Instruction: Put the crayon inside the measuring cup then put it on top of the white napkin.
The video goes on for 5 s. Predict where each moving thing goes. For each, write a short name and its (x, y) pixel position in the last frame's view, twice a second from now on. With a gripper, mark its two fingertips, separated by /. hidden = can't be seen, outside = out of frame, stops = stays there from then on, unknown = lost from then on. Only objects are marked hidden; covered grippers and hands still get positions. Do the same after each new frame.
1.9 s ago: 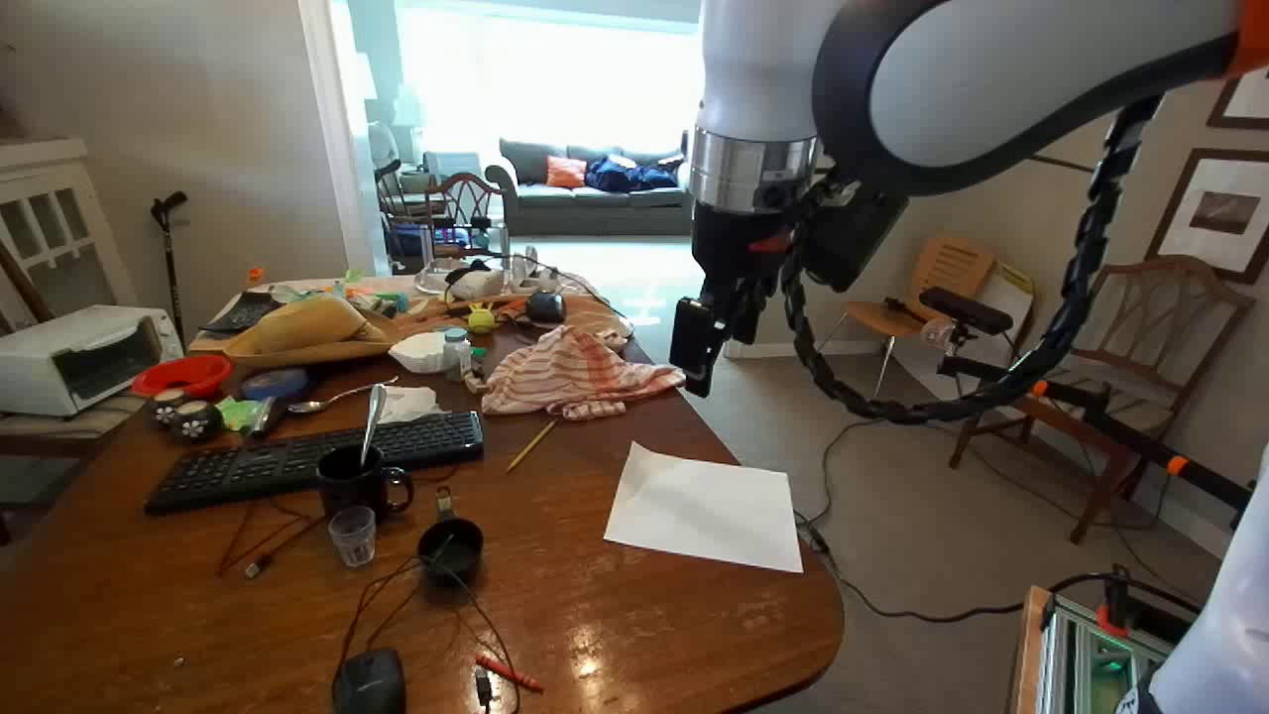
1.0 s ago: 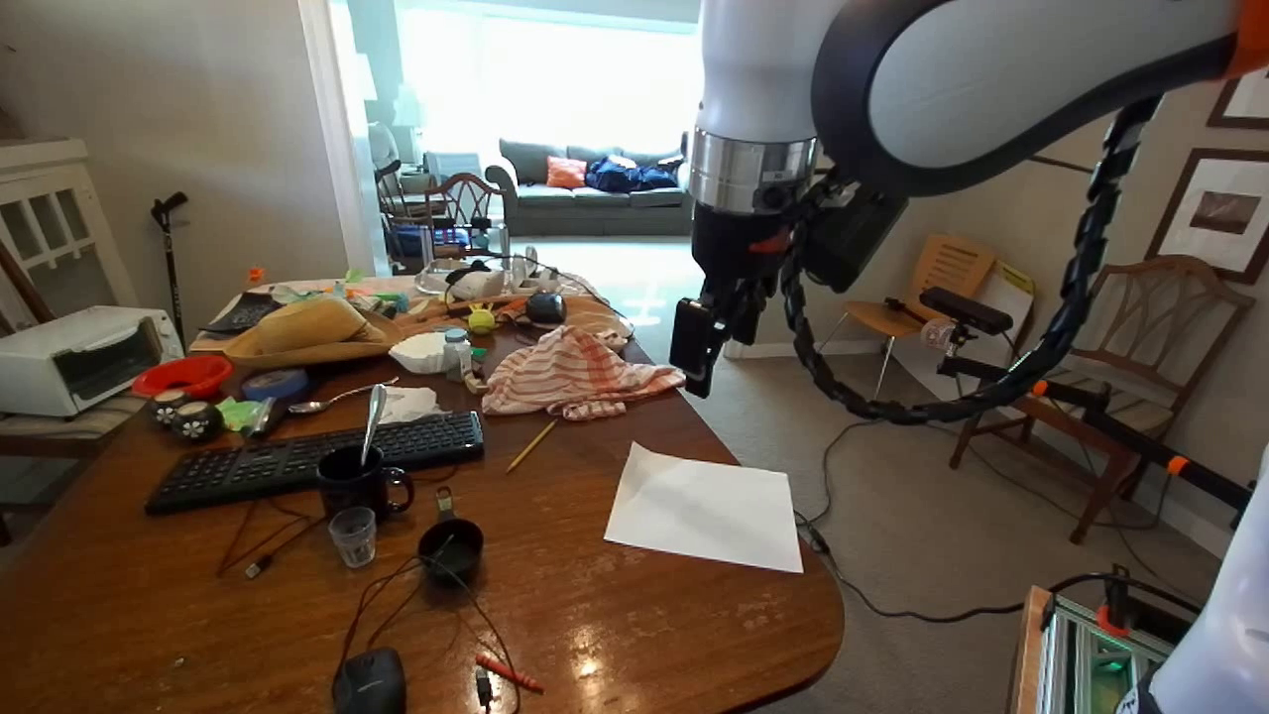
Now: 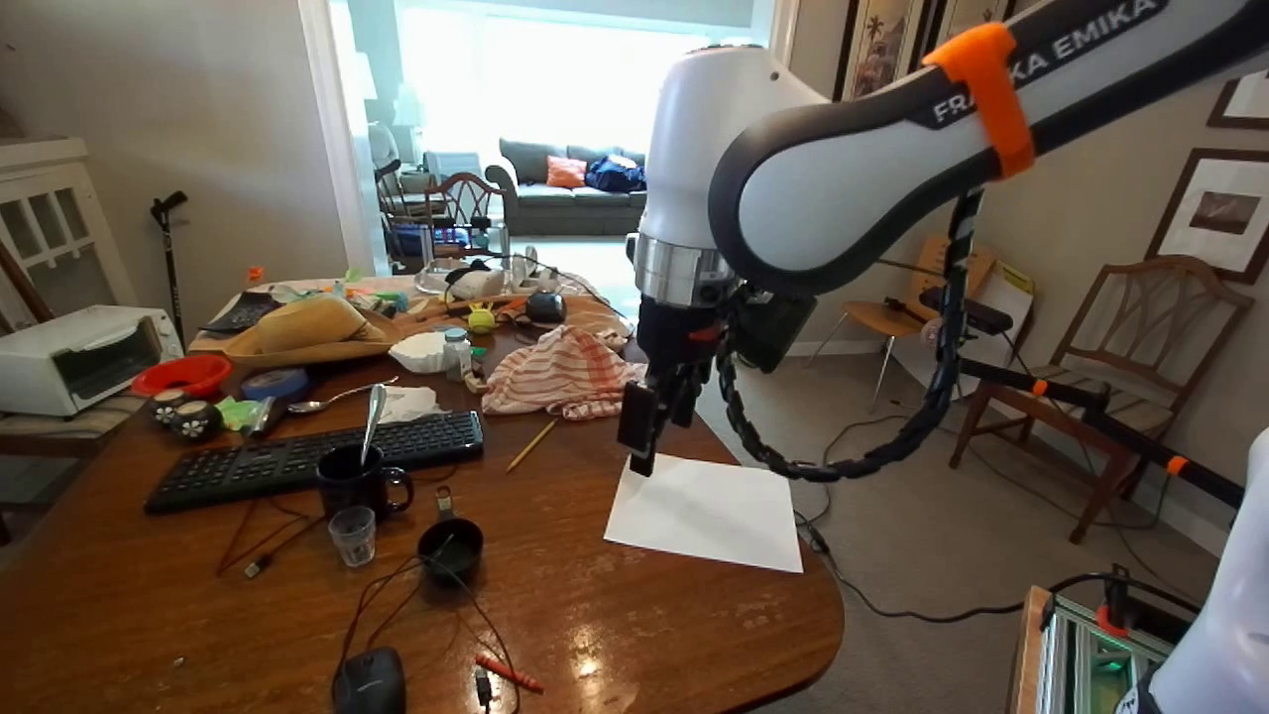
gripper: (681, 423)/(645, 468) (658, 497)/(625, 552) (597, 583)/(564, 656) (593, 576)/(560, 647) (594, 588)/(563, 654) (562, 580)/(527, 643) (539, 574)/(500, 634) (521, 577)/(476, 636) (512, 589)/(462, 647) (506, 606)/(458, 669) (513, 608)/(470, 674)

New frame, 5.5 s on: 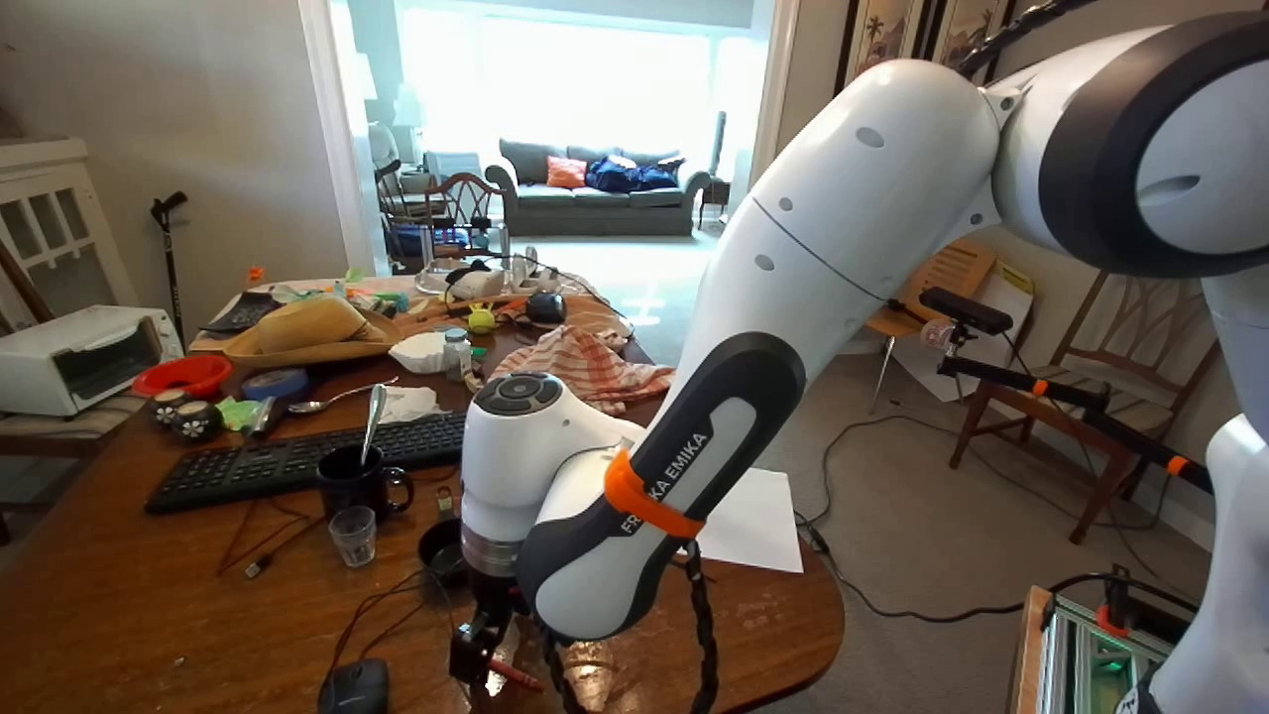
red crayon: (510, 674) (510, 674) (510, 675) (512, 676) (513, 675) (514, 674) (512, 665) (506, 632) (498, 584) (476, 539) (454, 525)
gripper: (520, 612)/(481, 676) (517, 625)/(487, 677) (517, 636)/(491, 681) (512, 652)/(498, 677) (514, 659)/(506, 673) (514, 662)/(505, 678) (514, 664)/(506, 679) (511, 662)/(508, 668) (500, 577)/(496, 583) (498, 527)/(493, 531) (471, 522)/(466, 526)

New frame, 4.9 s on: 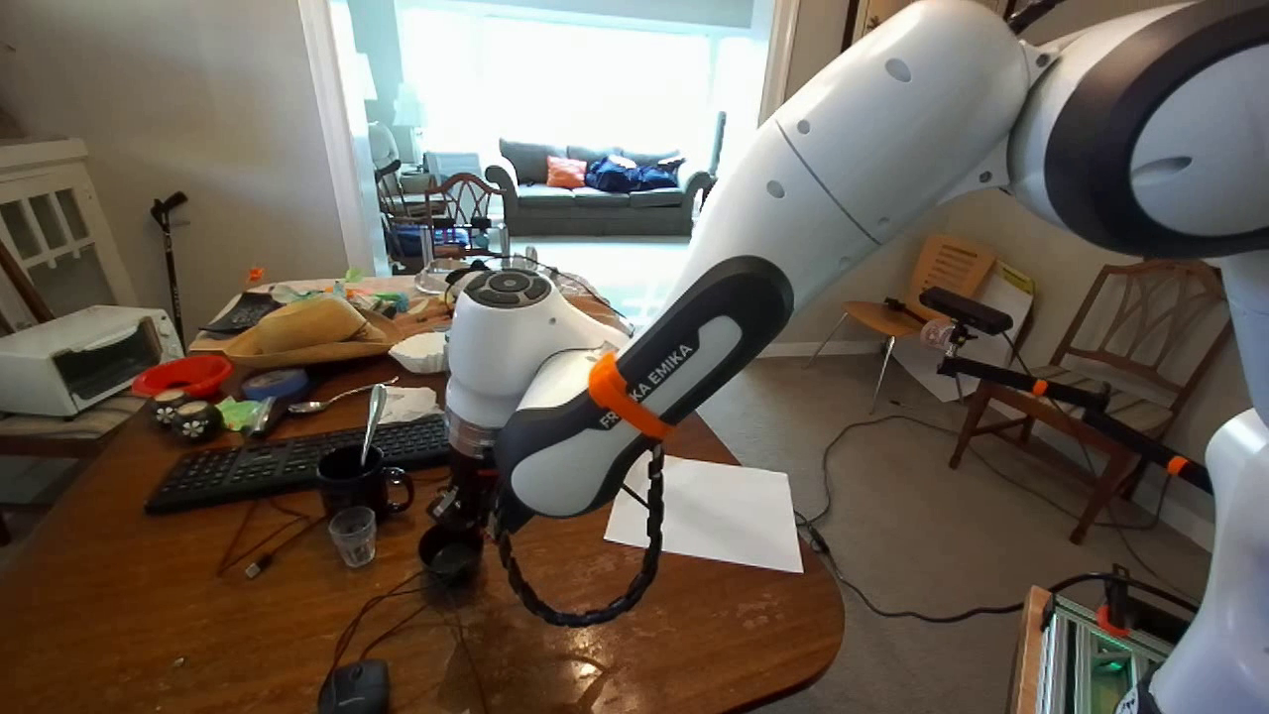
gripper: (480, 523)/(475, 527) (453, 514)/(448, 517) (445, 516)/(439, 519) (455, 491)/(417, 507) (481, 461)/(420, 486) (479, 475)/(417, 498) (479, 485)/(417, 507) (482, 493)/(420, 513) (478, 498)/(415, 518) (473, 505)/(416, 522) (462, 510)/(428, 521)

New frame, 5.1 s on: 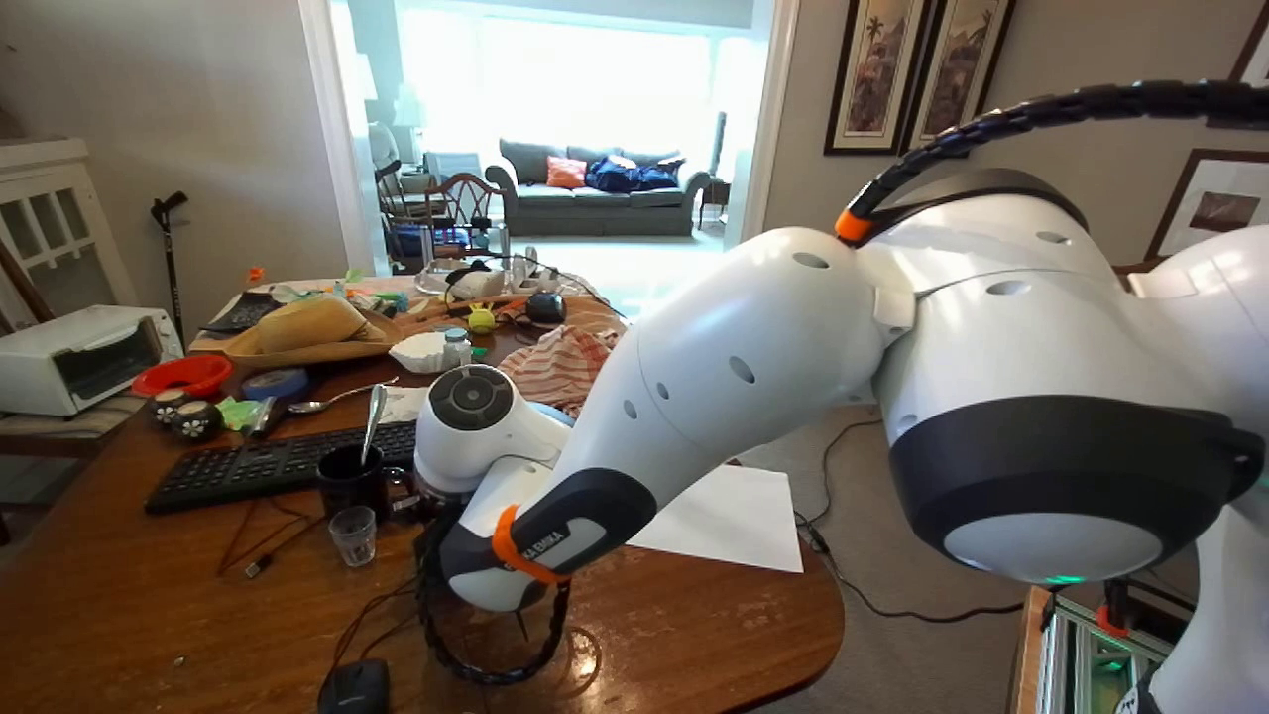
red crayon: hidden hidden hidden hidden (545, 464) (601, 433) (652, 418) (678, 425) (693, 441) (701, 461) (709, 482)
black measuring cup: (448, 545) (448, 545) (454, 540) (460, 534) (528, 479) (603, 432) (656, 418) (682, 426) (697, 442) (706, 462) (714, 482)
gripper: (462, 510)/(427, 521) (454, 513)/(437, 518) (451, 513)/(435, 519) (456, 499)/(440, 506) (506, 456)/(491, 464) (580, 413)/(567, 419) (635, 401)/(623, 406) (661, 402)/(650, 406) (680, 427)/(669, 430) (683, 445)/(672, 449) (693, 462)/(682, 465)

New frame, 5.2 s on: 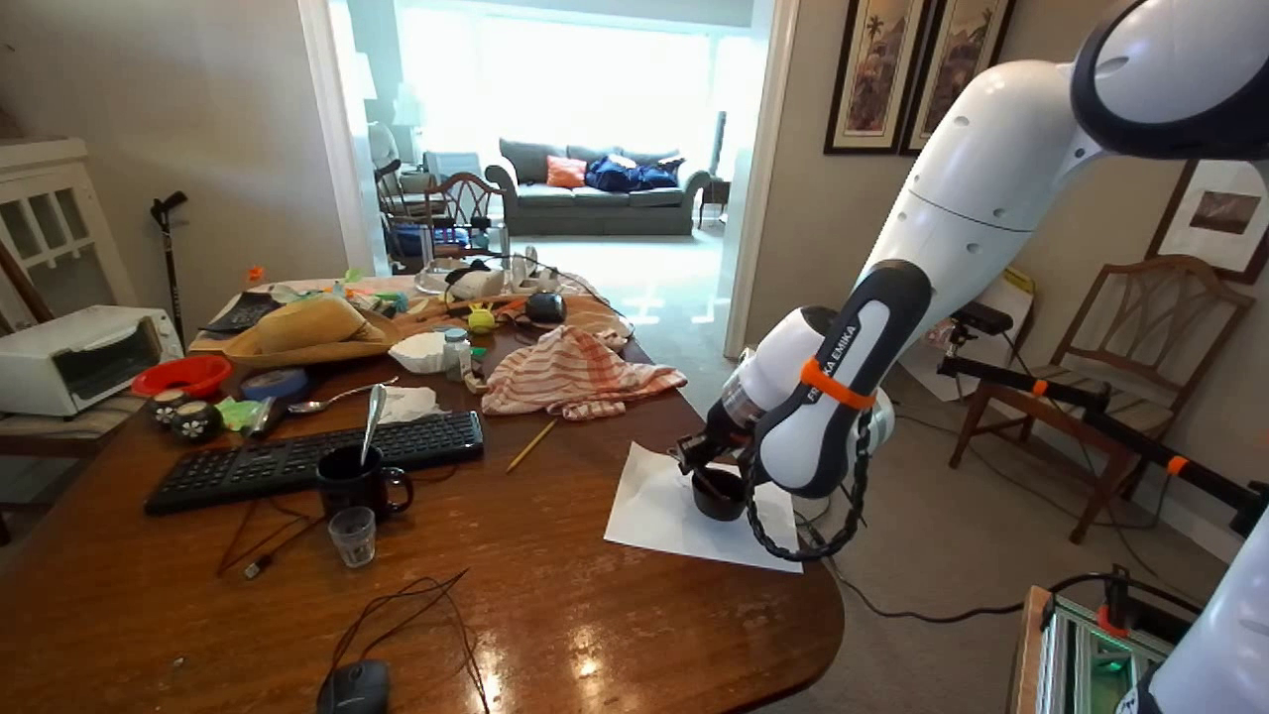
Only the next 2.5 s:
gripper: (693, 467)/(683, 471) (694, 473)/(683, 476) (701, 467)/(673, 477) (698, 442)/(658, 457) (687, 422)/(646, 441) (736, 374)/(699, 393)

